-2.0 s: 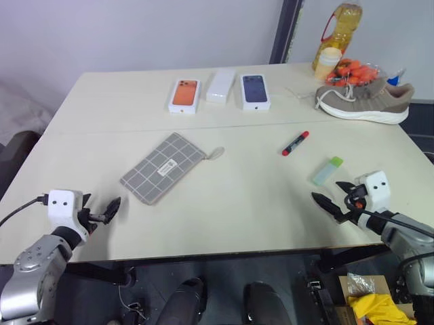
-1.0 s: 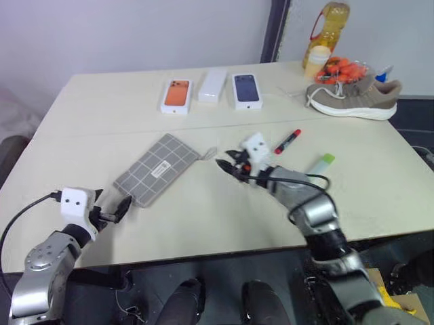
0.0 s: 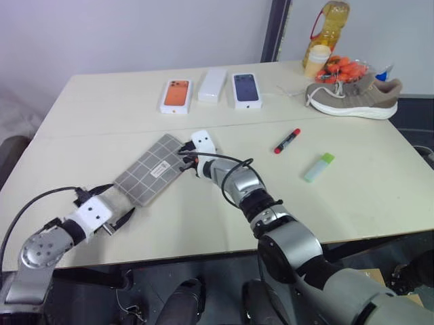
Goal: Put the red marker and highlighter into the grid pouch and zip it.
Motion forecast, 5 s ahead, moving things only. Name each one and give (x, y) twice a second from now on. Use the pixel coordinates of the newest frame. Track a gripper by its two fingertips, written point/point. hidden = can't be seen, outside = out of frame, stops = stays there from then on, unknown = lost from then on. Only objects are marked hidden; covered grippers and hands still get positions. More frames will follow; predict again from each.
grey grid pouch: (157, 169) (156, 169) (155, 165) (183, 155) (200, 150) (204, 151) (208, 150) (208, 149) (207, 149) (207, 149) (213, 146)
red and black marker: (288, 141) (288, 141) (286, 140) (284, 139) (284, 139) (284, 139) (284, 139) (287, 141) hidden hidden (260, 126)
left gripper: (114, 184)/(135, 207) (140, 167)/(145, 200) (150, 177)/(148, 186) (169, 166)/(171, 171) (182, 162)/(185, 167) (186, 163)/(189, 168) (191, 163)/(194, 167) stops
right gripper: (178, 157)/(181, 149) (178, 157)/(180, 149) (180, 154)/(182, 146) (227, 152)/(239, 144) (219, 154)/(230, 143) (223, 152)/(226, 147) (191, 173)/(194, 169) (217, 166)/(232, 155) (266, 144)/(283, 139) (282, 140)/(289, 138) (271, 137)/(276, 132)

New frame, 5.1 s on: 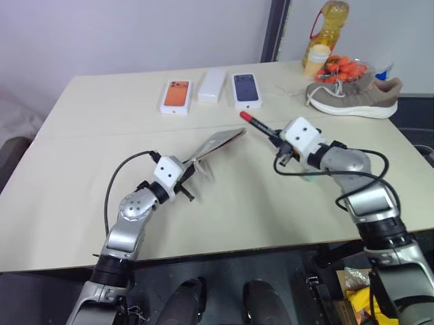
grey grid pouch: (215, 145) (216, 144) (220, 148) (229, 160) (232, 155) (234, 150) (233, 150) (230, 144) (229, 143) (237, 155) (244, 154)
red and black marker: (260, 126) (252, 147) (250, 153) (237, 165) (237, 155) (239, 150) (239, 150) (235, 144) (233, 142) (243, 154) (250, 150)
green highlighter: (319, 167) hidden hidden hidden (321, 169) (320, 166) (311, 145) (281, 145) (257, 148) (252, 160) (242, 159)
left gripper: (193, 160)/(196, 165) (194, 159)/(197, 164) (197, 162)/(200, 167) (203, 170)/(205, 176) (206, 167)/(209, 172) (212, 164)/(215, 168) (211, 162)/(214, 167) (207, 157)/(210, 162) (205, 154)/(208, 159) (213, 163)/(215, 169) (222, 163)/(224, 168)
right gripper: (268, 136)/(273, 131) (263, 156)/(268, 150) (259, 161)/(263, 153) (247, 168)/(250, 155) (269, 162)/(282, 136) (310, 165)/(329, 162) (307, 156)/(319, 152) (284, 156)/(292, 148) (266, 158)/(270, 147) (264, 167)/(266, 156) (250, 170)/(254, 155)

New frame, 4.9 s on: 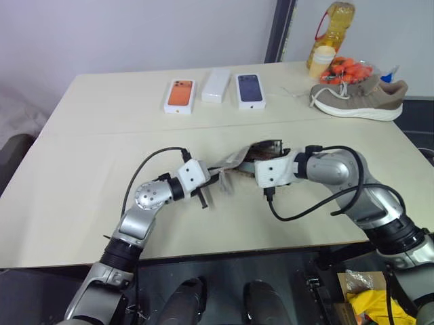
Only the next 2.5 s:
grey grid pouch: (244, 158) (243, 135) (240, 134) (238, 136) (237, 148) (227, 160)
red and black marker: (249, 156) (253, 127) (250, 126) (247, 127) hidden hidden
green highlighter: (241, 166) (249, 130) (246, 130) (244, 131) hidden hidden
left gripper: (221, 168)/(222, 174) (224, 142)/(228, 144) (223, 142)/(227, 144) (218, 144)/(222, 147) (214, 150)/(218, 152) (170, 164)/(189, 177)
right gripper: (248, 173)/(250, 160) (255, 159)/(273, 132) (218, 166)/(237, 152) (233, 152)/(237, 150) (295, 133)/(298, 131) (274, 183)/(290, 167)

